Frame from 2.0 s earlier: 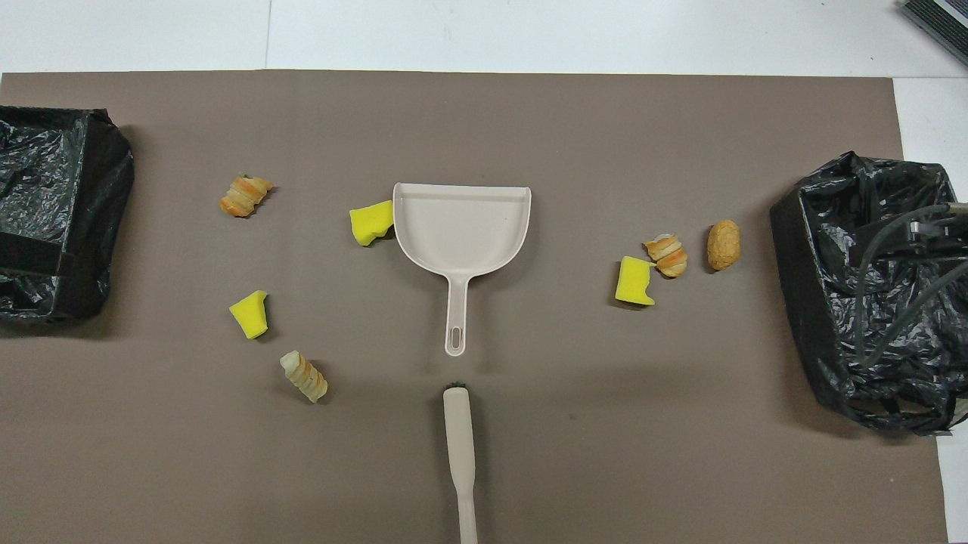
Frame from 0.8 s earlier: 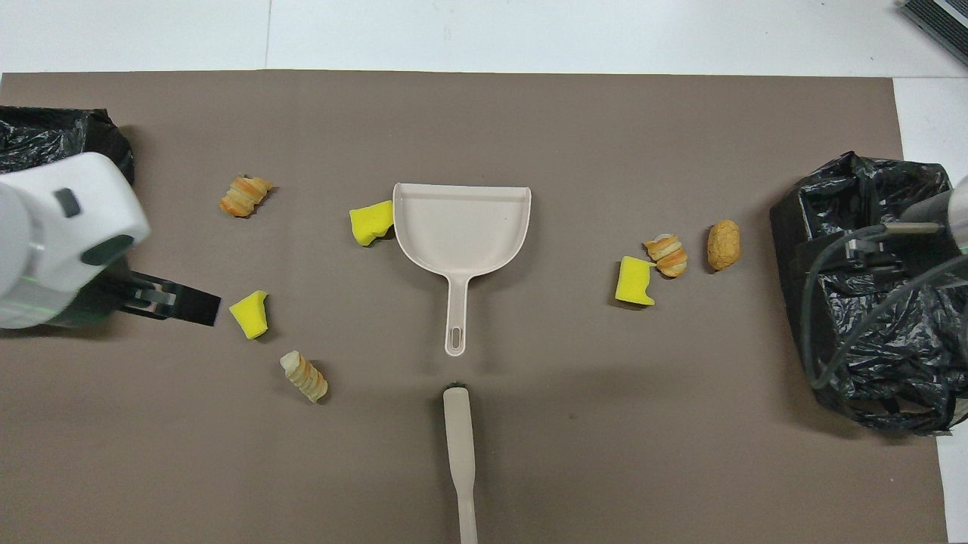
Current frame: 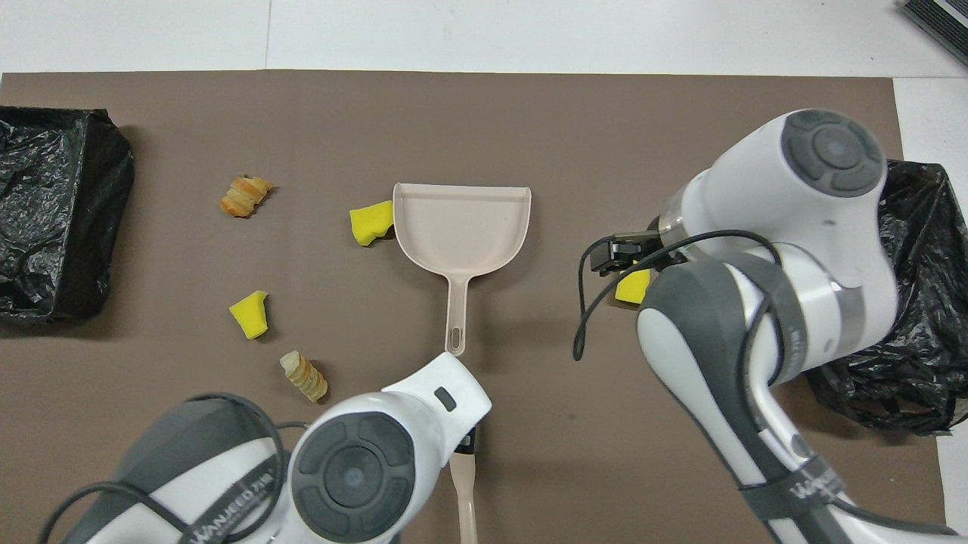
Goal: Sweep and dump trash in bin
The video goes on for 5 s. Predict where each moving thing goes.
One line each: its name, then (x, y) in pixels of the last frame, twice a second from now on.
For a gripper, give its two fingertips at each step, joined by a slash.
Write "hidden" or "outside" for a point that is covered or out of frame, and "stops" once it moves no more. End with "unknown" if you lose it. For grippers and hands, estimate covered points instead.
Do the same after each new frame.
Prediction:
beige dustpan: (460, 248) (460, 248) (460, 248) (460, 248) (460, 248) (459, 250) (494, 232) (528, 235) (540, 263) (543, 287) (543, 292)
beige hand brush: (461, 470) (461, 470) (461, 470) (461, 470) (461, 470) hidden (254, 354) (222, 306) (193, 211) (194, 212) (197, 228)
striped croissant piece: (245, 195) (245, 195) (245, 195) (245, 195) (245, 195) (245, 195) (245, 195) (245, 195) (245, 195) (250, 206) (257, 220)
robot's left gripper: (449, 427)/(378, 420) (499, 502)/(435, 499) (493, 526)/(443, 524) (478, 526)/(449, 525) (470, 533)/(453, 533) (434, 520)/(417, 521) (311, 452)/(292, 454) (188, 333)/(170, 329) (177, 235)/(162, 228) (161, 256)/(149, 247) (197, 325)/(186, 314)
robot's right gripper: (668, 266)/(604, 268) (584, 285)/(522, 282) (514, 314)/(454, 310) (495, 307)/(446, 302) (479, 315)/(448, 313) (477, 322)/(458, 323) (545, 294)/(525, 300) (624, 285)/(613, 302) (640, 273)/(637, 293) stops

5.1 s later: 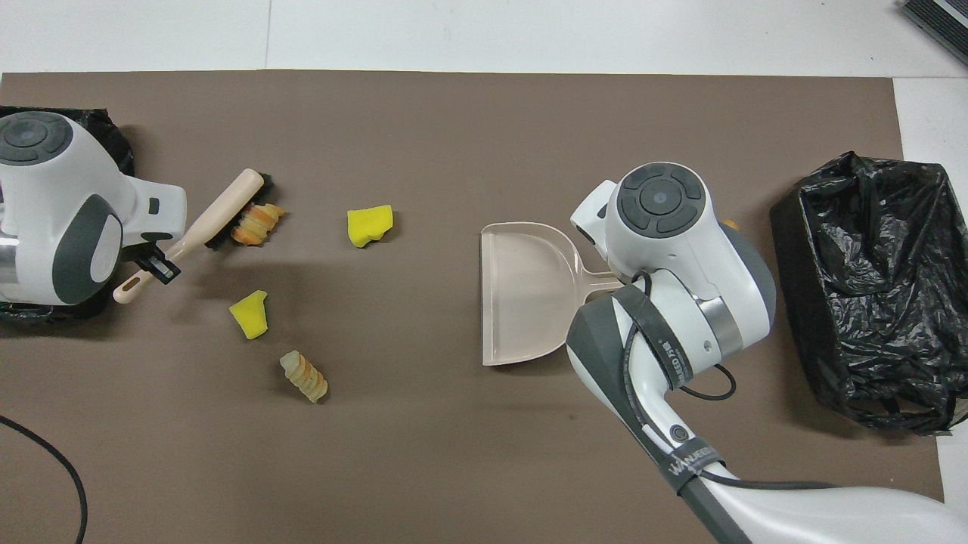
beige hand brush: (198, 231) (263, 297) (210, 360) (224, 397) (374, 375) (448, 364) (476, 355) (381, 300) (343, 279) (344, 279) (471, 348)
yellow sponge piece: (369, 225) (369, 225) (369, 225) (369, 225) (368, 221) (368, 221) (368, 221) (368, 221) (368, 221) (407, 232) (506, 261)
yellow sponge wedge: (250, 314) (273, 334) (273, 341) (273, 342) (381, 304) (461, 293) (507, 295) (458, 296) (456, 295) (474, 298) (521, 310)
striped croissant piece: (259, 224) (318, 294) (328, 305) (328, 305) (358, 269) (368, 263) (368, 263) (368, 263) hidden (368, 263) hidden
pale bread piece: (304, 376) (304, 376) (304, 376) (304, 376) (377, 358) hidden (541, 327) (538, 329) (536, 328) (537, 320) (546, 305)
robot's left gripper: (213, 339)/(201, 328) (236, 362)/(220, 355) (203, 433)/(184, 435) (284, 446)/(267, 451) (410, 408)/(395, 413) (514, 418)/(498, 421) (474, 406)/(457, 407) (331, 317)/(315, 316) (285, 303)/(270, 299) (379, 348)/(364, 344) (487, 416)/(471, 413)
robot's right gripper: (635, 269)/(636, 289) (635, 270)/(636, 290) (619, 280)/(620, 300) stops

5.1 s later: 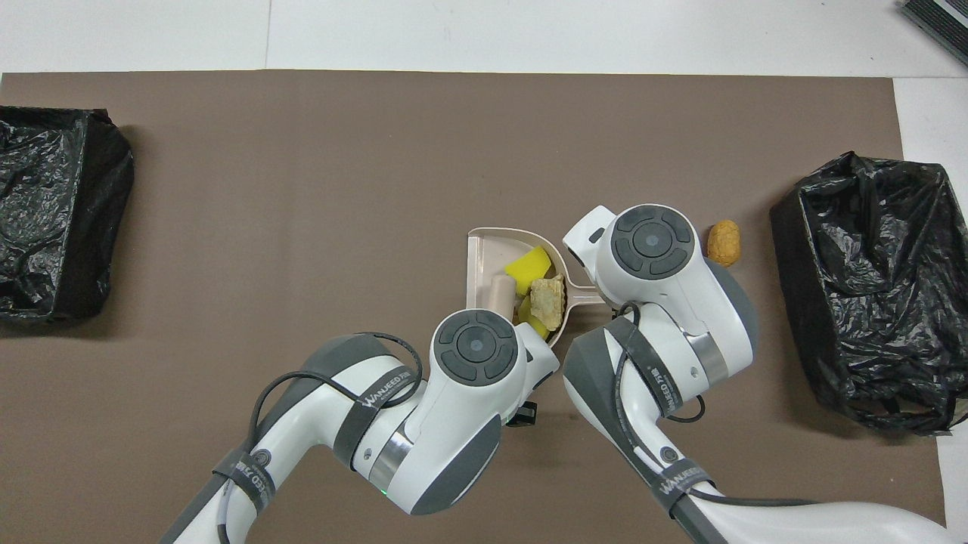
beige dustpan: (526, 298) (540, 290) (567, 294) (617, 291) (699, 277) (798, 272) (904, 282) (953, 278) (942, 267) (905, 249) (798, 214)
beige hand brush: (498, 363) (467, 385) (438, 438) (423, 480) (432, 483) stops
yellow sponge piece: (526, 267) (525, 256) (549, 256) (596, 251) (674, 237) (769, 230) (875, 240) (862, 232) (849, 228) (849, 228) hidden
yellow sponge wedge: (531, 313) (540, 308) (569, 312) (620, 309) (697, 297) (794, 292) (902, 300) (892, 309) hidden hidden (886, 311)
striped croissant piece: hidden (510, 319) (536, 329) (583, 332) (658, 319) (755, 313) (859, 322) (865, 330) stops
pale bread piece: (548, 302) (556, 283) (585, 284) (636, 281) (714, 268) (812, 261) (919, 265) (888, 271) hidden hidden (880, 272)
robot's left gripper: (496, 418)/(479, 415) (473, 441)/(455, 442) (435, 499)/(416, 501) outside outside (449, 482)/(396, 482) (354, 364)/(293, 356) (214, 273)/(141, 260) (141, 248)/(56, 232) (121, 268)/(36, 256) (105, 268)/(13, 263)
robot's right gripper: (618, 285)/(618, 304) (630, 273)/(631, 292) (634, 271)/(635, 291) (734, 264)/(738, 285) (853, 252)/(856, 274) outside outside outside outside outside (924, 225)/(917, 248)

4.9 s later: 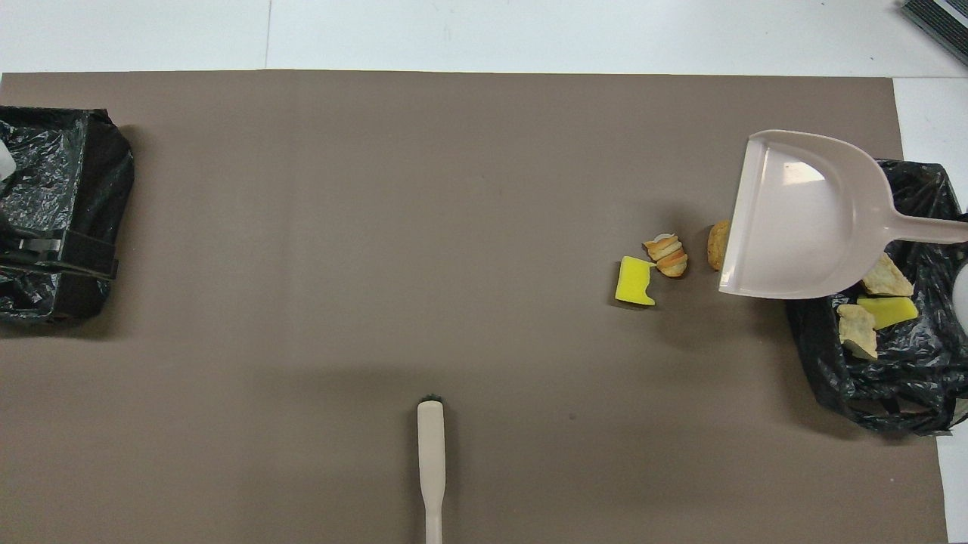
beige dustpan: (827, 218) (696, 200) (635, 193) (507, 197) (464, 223) (421, 254) (416, 266) stops
beige hand brush: (431, 479) (431, 479) (431, 479) (431, 479) (431, 479) hidden hidden hidden (431, 479) (431, 479) (454, 469)
robot's left gripper: (107, 268)/(17, 263) (100, 266)/(10, 265) (100, 265)/(11, 265) (95, 265)/(4, 265) (92, 265)/(1, 265) (91, 266)/(0, 266) (95, 266)/(4, 265) (104, 268)/(14, 266) (120, 273)/(31, 270) (128, 274)/(40, 270) (135, 278)/(48, 274)
robot's right gripper: (963, 220)/(958, 244) (807, 248)/(794, 266) (662, 270)/(642, 280) (532, 292)/(511, 297) (453, 327)/(433, 330) (432, 342)/(406, 342) (465, 367)/(402, 364) (468, 474)/(403, 470) (462, 540)/(409, 542) outside (463, 531)/(446, 531)

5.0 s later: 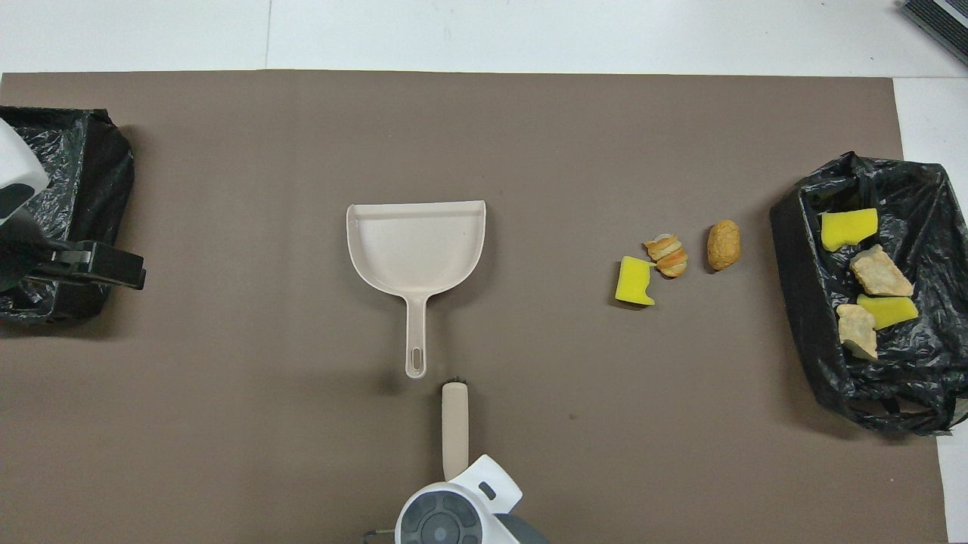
beige dustpan: (416, 266) (416, 266) (416, 266) (416, 266) (417, 267) (414, 268) (397, 273) (377, 288) (423, 295) (441, 300) (439, 302)
beige hand brush: (455, 468) (512, 414) (626, 337) (731, 283) (755, 270) (725, 274) (710, 276) (680, 279) (654, 285) (610, 295) (574, 304)
notched yellow sponge piece: (634, 281) (634, 281) (634, 281) (634, 281) (634, 281) (634, 281) (624, 287) (603, 299) (593, 304) (565, 321) (561, 326)
striped croissant piece: (665, 255) (665, 255) (665, 255) (665, 255) (665, 255) (664, 255) (642, 256) (603, 258) (593, 258) (559, 257) (531, 255)
brown oval nugget: (723, 245) (723, 245) (723, 245) (722, 245) (720, 245) (696, 253) (675, 258) (638, 266) (626, 268) (585, 272) (550, 277)
robot's left gripper: (136, 278)/(50, 274) (304, 290)/(230, 281) (440, 331)/(381, 328) (440, 336)/(389, 335) (425, 339)/(405, 338) (393, 339)/(374, 335) (299, 338)/(282, 324) (286, 336)/(279, 317) (348, 326)/(344, 307) (354, 327)/(351, 307) (348, 333)/(345, 314)
robot's right gripper: (465, 527)/(448, 527) (549, 446)/(530, 444) (658, 366)/(640, 365) (796, 318)/(777, 322) (794, 302)/(777, 308) (726, 320)/(710, 324) (682, 332)/(666, 334) (705, 311)/(688, 313) (671, 329)/(655, 331) (603, 343)/(588, 343) (523, 370)/(508, 369)

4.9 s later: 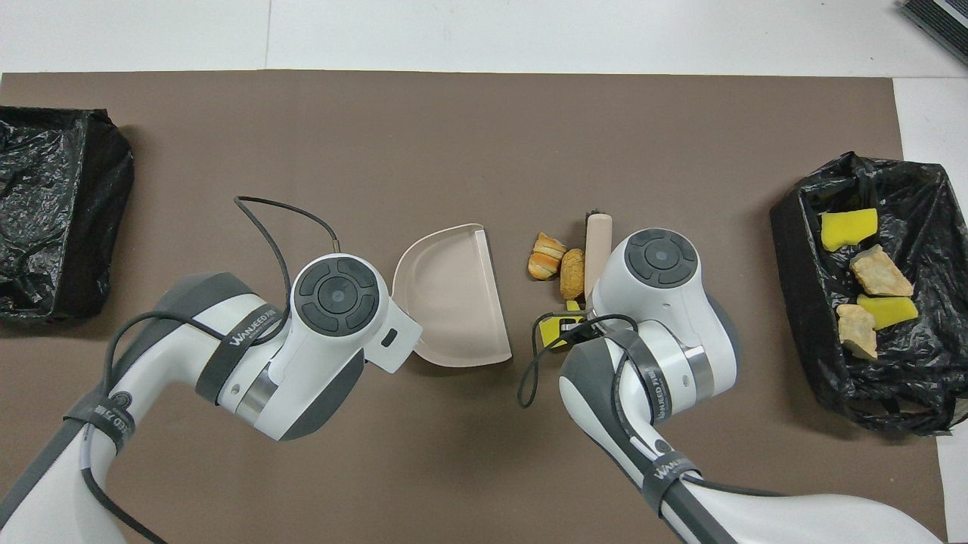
beige dustpan: (440, 301) (436, 305) (436, 306) (440, 315) (440, 328) (430, 329) (385, 302) (273, 254) (119, 216) (14, 211) (9, 219)
beige hand brush: (596, 298) (506, 326) (478, 348) hidden hidden (501, 432) (537, 428) (523, 450) (482, 479) (467, 491) (466, 491)
notched yellow sponge piece: (561, 326) hidden hidden (518, 355) (501, 355) (457, 356) (405, 328) (298, 287) (140, 256) (21, 254) hidden
striped croissant piece: (546, 257) (486, 249) (473, 255) (484, 269) (488, 283) (482, 285) (434, 256) (327, 206) (161, 163) (22, 153) (2, 150)
brown oval nugget: (572, 274) (483, 290) (451, 299) (457, 308) (457, 320) (445, 317) (398, 288) (289, 242) (127, 206) (3, 201) hidden
robot's left gripper: (349, 333)/(346, 314) (348, 334)/(345, 315) (349, 335)/(346, 315) (353, 337)/(352, 318) (349, 336)/(350, 316) (336, 330)/(338, 310) (302, 317)/(302, 297) (178, 267)/(178, 246) outside outside outside
robot's right gripper: (546, 361)/(531, 360) (480, 395)/(464, 395) (548, 420)/(531, 420) (587, 489)/(569, 488) (530, 488)/(513, 485) (519, 489)/(502, 492) (567, 479)/(550, 482) (550, 515)/(532, 518) outside outside outside

